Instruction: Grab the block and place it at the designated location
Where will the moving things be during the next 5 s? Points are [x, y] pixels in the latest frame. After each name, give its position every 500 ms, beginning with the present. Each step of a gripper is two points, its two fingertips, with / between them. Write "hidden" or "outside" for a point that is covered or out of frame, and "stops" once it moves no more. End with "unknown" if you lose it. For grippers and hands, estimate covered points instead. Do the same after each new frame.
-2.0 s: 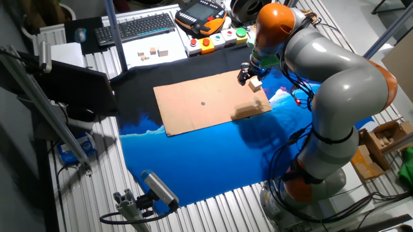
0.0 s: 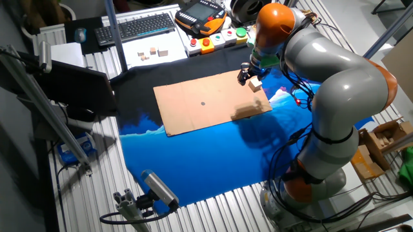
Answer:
robot gripper: [242, 84]/[259, 79] [243, 84]/[259, 79] [245, 85]/[257, 79] [249, 85]/[256, 79] [252, 85]/[255, 78] [255, 84]/[254, 77] [256, 82]/[254, 75] [256, 82]/[254, 75] [256, 83]/[254, 76] [257, 81]/[256, 74] [257, 79]/[257, 73]

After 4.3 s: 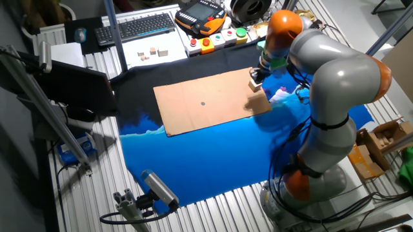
robot gripper: [257, 83]/[255, 75] [258, 79]/[257, 72] [256, 80]/[259, 73] [254, 81]/[260, 75] [251, 83]/[260, 77] stops

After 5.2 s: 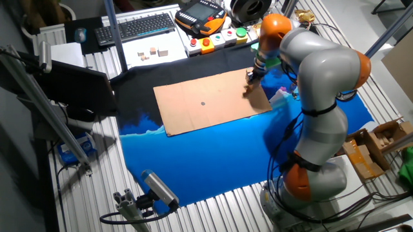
wooden block: [254, 83] [250, 84] [246, 86] [244, 86] [244, 86] [245, 86] [242, 86] [234, 87] [224, 88] [216, 92] [209, 95]
robot gripper: [250, 85]/[257, 81] [245, 86]/[254, 83] [241, 87]/[251, 84] [239, 87]/[250, 85] [239, 86]/[249, 86] [240, 86]/[250, 86] [237, 85]/[248, 87] [228, 85]/[239, 88] [219, 87]/[230, 90] [210, 90]/[221, 92] [204, 94]/[215, 96]

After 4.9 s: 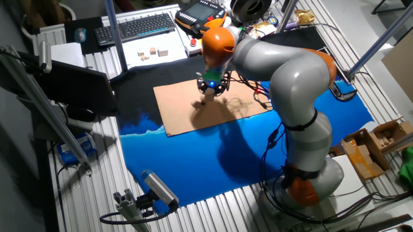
wooden block: [209, 95] [208, 96] [204, 100] stops
robot gripper: [204, 93]/[215, 95] [203, 95]/[214, 97] [198, 98]/[210, 99] [198, 99]/[209, 99] [198, 99]/[209, 100] [196, 100]/[211, 101] [194, 100]/[212, 101] [195, 98]/[212, 99] [198, 93]/[215, 94] [209, 88]/[224, 89] [220, 84]/[231, 87]

